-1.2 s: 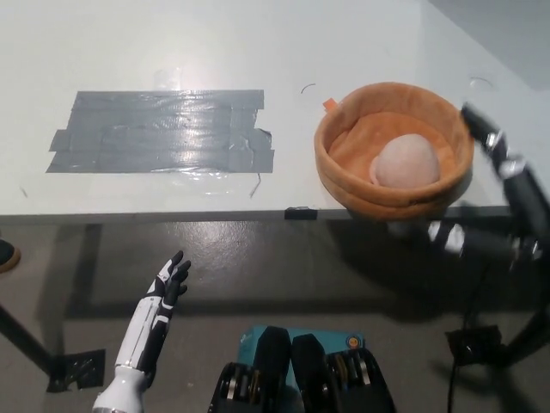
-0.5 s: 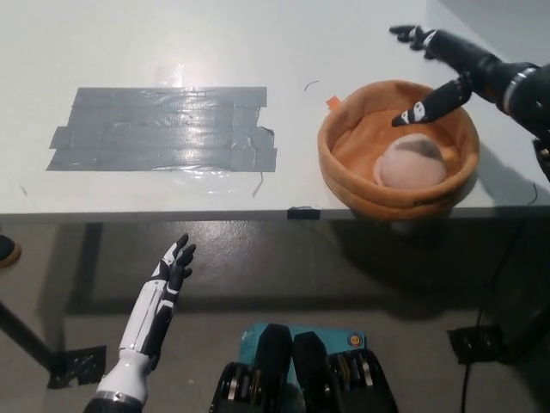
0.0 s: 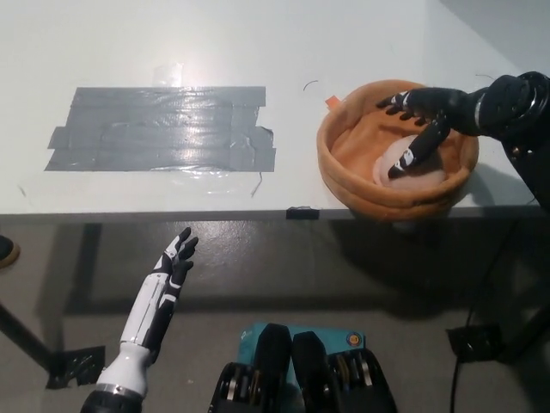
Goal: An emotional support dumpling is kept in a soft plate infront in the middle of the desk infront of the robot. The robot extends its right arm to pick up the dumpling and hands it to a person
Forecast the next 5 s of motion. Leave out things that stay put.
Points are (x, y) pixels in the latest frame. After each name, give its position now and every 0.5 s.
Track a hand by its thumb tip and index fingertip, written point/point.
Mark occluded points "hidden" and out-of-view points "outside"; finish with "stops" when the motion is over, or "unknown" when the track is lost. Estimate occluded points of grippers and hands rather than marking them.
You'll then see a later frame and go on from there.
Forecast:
pale pink plush dumpling: (409, 163) (409, 163) (407, 165) (414, 164) (412, 115) (405, 39) (398, 13) (362, 31) (305, 58) (280, 95) (270, 116)
left robot hand: (191, 263)/(189, 229) (192, 262)/(191, 227) (194, 257)/(192, 223) (194, 251)/(192, 217) (195, 247)/(193, 212) (199, 243)/(197, 208) (206, 246)/(205, 211) (213, 258)/(212, 224) (213, 262)/(213, 229) (217, 264)/(213, 229) (227, 267)/(215, 228)
right robot hand: (390, 176)/(376, 105) (400, 187)/(376, 123) (406, 192)/(381, 131) (406, 188)/(399, 138) (395, 139)/(401, 84) (379, 61)/(393, 16) (365, 27)/(385, 0) (331, 43)/(356, 0) (280, 73)/(297, 22) (260, 117)/(266, 58) (252, 148)/(254, 78)
human hand: outside outside outside outside outside outside (299, 68)/(298, 104) (222, 134)/(253, 191) (227, 130)/(255, 185) (232, 121)/(258, 173) (233, 106)/(252, 158)

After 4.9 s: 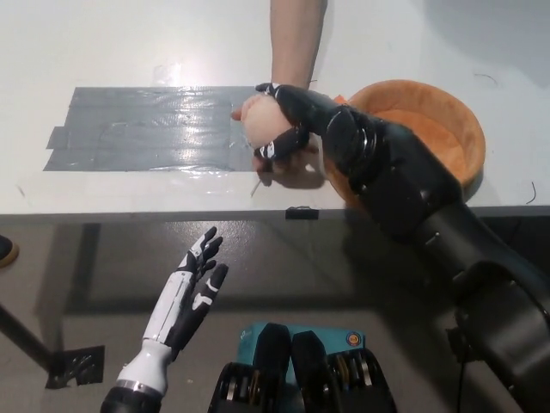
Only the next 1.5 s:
pale pink plush dumpling: (272, 122) (267, 103) hidden hidden
right robot hand: (255, 153)/(256, 88) (242, 98)/(262, 35) (254, 80)/(291, 0) (282, 145)/(308, 0)
human hand: (232, 115)/(257, 168) (235, 89)/(243, 138) outside outside

